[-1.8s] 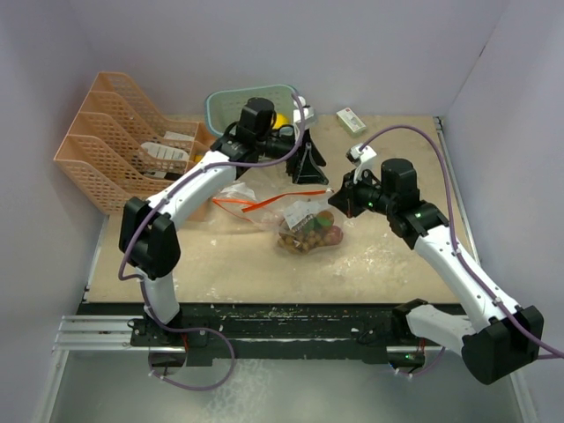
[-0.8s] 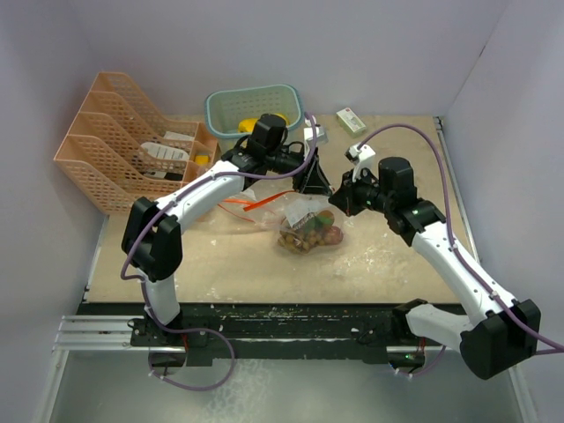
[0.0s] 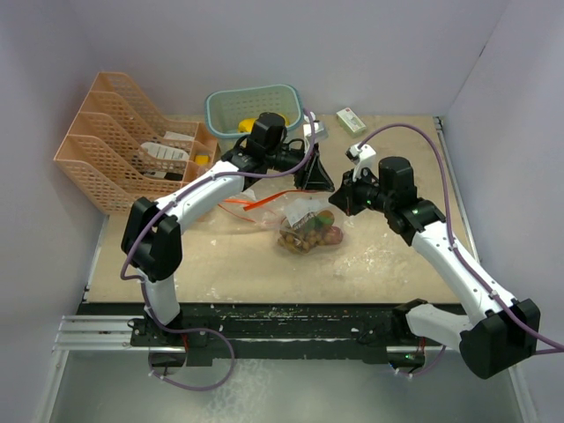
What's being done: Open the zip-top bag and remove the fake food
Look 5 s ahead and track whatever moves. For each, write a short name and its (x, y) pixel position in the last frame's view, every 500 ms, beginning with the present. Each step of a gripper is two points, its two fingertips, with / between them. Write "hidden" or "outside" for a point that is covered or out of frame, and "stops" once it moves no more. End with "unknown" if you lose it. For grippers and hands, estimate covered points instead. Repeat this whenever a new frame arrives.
clear zip-top food bag with orange zipper: (300, 219) (300, 219) (300, 217) (312, 210) (311, 203) (300, 204) (300, 212) stops
bunch of tan fake longans with leaves: (302, 235) (302, 235) (303, 235) (311, 229) (308, 220) (291, 227) stops
cream and brown fake mushroom: hidden hidden hidden (298, 223) (292, 213) (276, 219) (276, 224) stops
brown fake kiwi: (324, 219) (324, 220) (326, 220) (335, 215) (330, 206) (308, 214) (305, 216) (305, 213) (305, 218) stops
round reddish fake fruit: (332, 236) (332, 236) (333, 237) (343, 228) (335, 216) (318, 221) stops
robot's left gripper: (334, 186)/(334, 189) (332, 190)/(332, 190) (323, 194)/(323, 194) (290, 192)/(290, 192) (264, 194)/(264, 194) (260, 196)/(260, 196) (273, 204)/(274, 204) (287, 210)/(287, 210) stops
robot's right gripper: (329, 198)/(329, 198) (330, 198)/(330, 198) (333, 195)/(333, 195) (353, 182)/(353, 182) (360, 172)/(360, 172) (359, 163)/(364, 164) (320, 168)/(337, 170) (327, 188)/(330, 188) (301, 200)/(309, 199) (290, 207)/(301, 203) (298, 202)/(298, 202)

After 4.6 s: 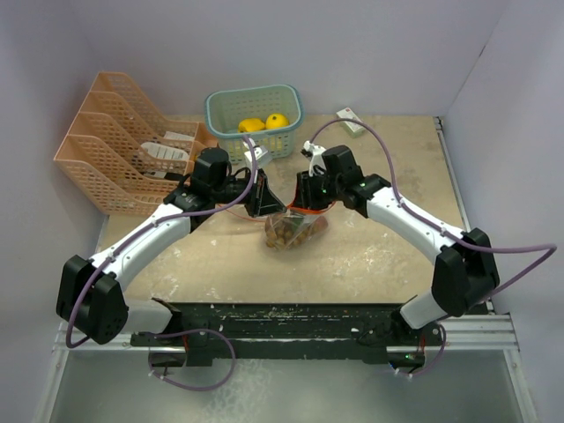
clear zip-top food bag with orange zipper: (300, 216) (300, 215) (300, 214) (300, 214) (300, 214) (305, 214) (309, 211) (310, 206) (311, 202) stops
bunch of tan fake longans with leaves: (287, 230) (287, 229) (287, 229) (287, 228) (289, 223) (300, 209) (308, 199) (310, 189) (312, 178) (320, 164) (315, 147)
cream and brown fake mushroom: (277, 226) (277, 226) (277, 226) (277, 227) (277, 230) (279, 234) (283, 231) (288, 230) (290, 229) (283, 230) (287, 234)
round reddish fake fruit: (318, 225) (319, 225) (319, 225) (318, 224) (318, 224) (322, 226) (325, 226) (328, 224) (330, 223) (322, 224) (325, 222)
robot's left gripper: (286, 208)/(286, 208) (286, 208)/(286, 208) (286, 208)/(286, 208) (285, 208)/(285, 208) (284, 207)/(284, 207) (283, 206)/(284, 207) (281, 206)/(282, 206) (279, 205)/(283, 209) (276, 201)/(290, 212) stops
robot's right gripper: (291, 207)/(298, 205) (298, 201)/(298, 201) (289, 200)/(303, 195) (287, 202)/(291, 201) (296, 194)/(296, 194) (307, 177)/(307, 177) (332, 166)/(332, 166) (325, 161)/(325, 161) (322, 149)/(322, 149) (342, 131)/(342, 131) (339, 113)/(339, 113)

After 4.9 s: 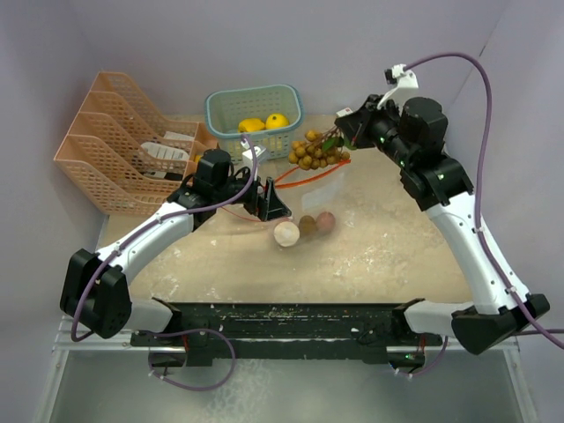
clear zip-top food bag with orange zipper: (308, 201) (312, 204) (311, 207) (309, 207) (307, 206) (305, 205) (303, 206) (301, 207) (295, 202) (281, 195) (287, 211)
bunch of tan fake longans with leaves: (318, 151) (292, 126) (260, 111) (249, 112) (243, 115) (239, 117) stops
cream and brown fake mushroom: (286, 234) (288, 234) (289, 235) (288, 236) (286, 237) (285, 238) (285, 238) (286, 238) (277, 231) (257, 221) (267, 234)
brown fake kiwi: (308, 226) (309, 226) (311, 227) (309, 228) (307, 228) (306, 228) (306, 228) (306, 228) (297, 222) (278, 212) (286, 224)
round reddish fake fruit: (325, 222) (327, 223) (328, 224) (326, 224) (325, 223) (323, 223) (323, 223) (324, 223) (315, 217) (291, 207) (295, 216)
robot's left gripper: (276, 200)/(290, 212) (286, 209)/(288, 210) (286, 216)/(287, 216) (283, 215)/(284, 216) (277, 191)/(280, 193) (266, 183)/(274, 186) (280, 167)/(294, 173) (286, 176)/(295, 180) (289, 184)/(289, 184) (272, 155)/(272, 155) (294, 203)/(294, 203)
robot's right gripper: (340, 119)/(340, 119) (312, 90)/(312, 90) (272, 82)/(272, 82) (262, 81)/(280, 80) (308, 100)/(315, 97) (310, 157)/(311, 157) (313, 163)/(314, 163) stops

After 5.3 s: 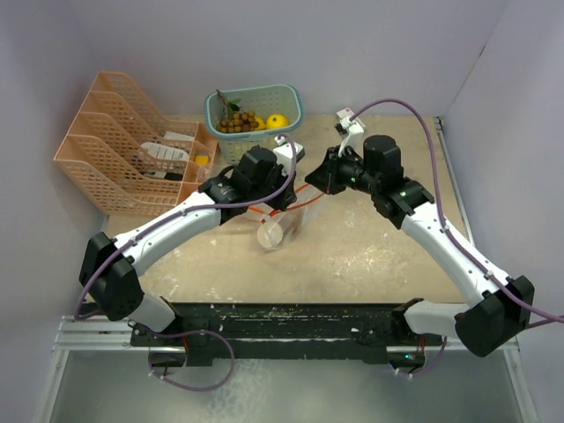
clear zip-top food bag with orange zipper: (289, 214) (291, 211) (293, 206) (304, 214) (315, 222) (323, 229) (326, 229) (327, 227) (326, 226) (325, 226) (321, 227)
cream and brown fake mushroom: (270, 234) (269, 232) (269, 227) (279, 233) (290, 240) (297, 245) (302, 246) (305, 240) (313, 240) (322, 243) (324, 245)
brown fake kiwi: (288, 224) (290, 222) (292, 218) (297, 221) (302, 224) (307, 226) (311, 228) (313, 223) (311, 224) (307, 229) (305, 231)
round reddish fake fruit: (297, 216) (297, 211) (297, 207) (301, 209) (306, 211) (310, 213) (310, 213) (311, 207) (307, 209) (302, 213) (299, 215)
robot's left gripper: (296, 199)/(296, 199) (297, 190)/(297, 190) (299, 179)/(299, 179) (314, 190)/(320, 193) (288, 182)/(317, 190) (278, 221)/(304, 223) (300, 229)/(302, 229) (303, 225)/(303, 225) (313, 204)/(313, 204) (300, 218)/(300, 218) (299, 219)/(299, 219)
robot's right gripper: (307, 177)/(307, 177) (308, 201)/(308, 201) (315, 206)/(316, 206) (306, 201)/(309, 201) (321, 221)/(325, 222) (325, 229)/(328, 230) (323, 228)/(325, 229) (323, 228)/(325, 229) (323, 231)/(326, 232) (320, 226)/(331, 228) (311, 237)/(326, 237)

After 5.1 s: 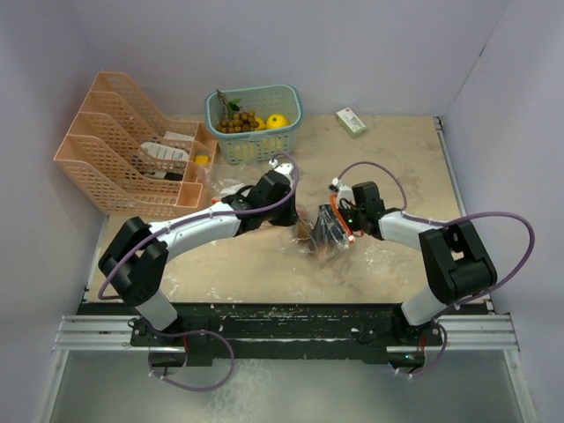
clear zip-top food bag with orange zipper: (320, 227) (311, 227) (310, 225) (309, 224) (309, 223) (312, 229) (313, 231) (312, 231) (311, 233) stops
cream and brown fake mushroom: (323, 246) (316, 238) (322, 229) (327, 219) (330, 203) (321, 156) hidden hidden hidden hidden hidden
robot's left gripper: (298, 218)/(298, 218) (289, 215)/(289, 215) (274, 213)/(274, 213) (267, 220)/(267, 220) (265, 222)/(265, 222) (266, 224)/(266, 224) (266, 225)/(266, 225) (264, 227)/(264, 227) (265, 224)/(265, 224) (265, 221)/(265, 221) (263, 229)/(263, 229)
robot's right gripper: (308, 240)/(323, 238) (315, 245)/(323, 243) (321, 237)/(321, 237) (326, 219)/(327, 219) (333, 195)/(333, 195) (329, 148)/(329, 148) (294, 99)/(295, 99) (268, 96)/(283, 93) (314, 123)/(316, 122) (348, 203)/(348, 203) (334, 230)/(335, 230)

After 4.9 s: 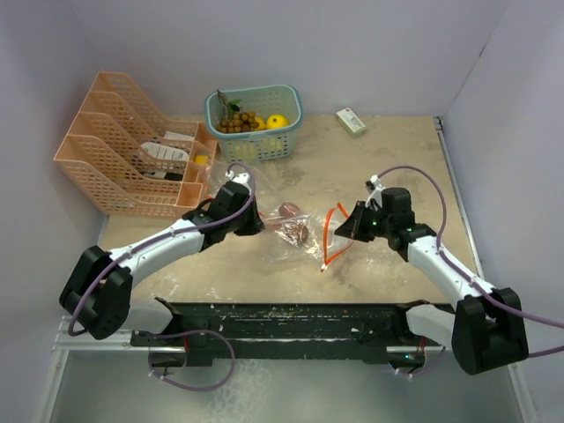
brown fake kiwi: (297, 233) (307, 240) (300, 242) (298, 240) (296, 235) (302, 231) (303, 229) (305, 227) (338, 202) (321, 154) (297, 118)
round reddish fake fruit: (288, 211) (292, 223) (292, 222) (293, 221) (292, 219) (293, 219) (294, 218) (294, 217) (300, 217) (298, 219) (295, 220)
robot's left gripper: (264, 226)/(264, 226) (274, 244)/(274, 244) (276, 246)/(276, 246) (279, 245)/(279, 245) (279, 244)/(279, 244) (279, 242)/(279, 242) (281, 241)/(281, 241) (282, 242)/(282, 242) (277, 234)/(277, 234) (277, 236)/(277, 236) (272, 241)/(272, 241)
robot's right gripper: (336, 231)/(336, 231) (319, 233)/(320, 234) (301, 235)/(317, 236) (294, 242)/(312, 239) (297, 241)/(304, 240) (293, 235)/(310, 231) (288, 236)/(306, 230) (299, 235)/(317, 230) (334, 208)/(354, 207) (319, 156)/(339, 155) (279, 105)/(297, 105)

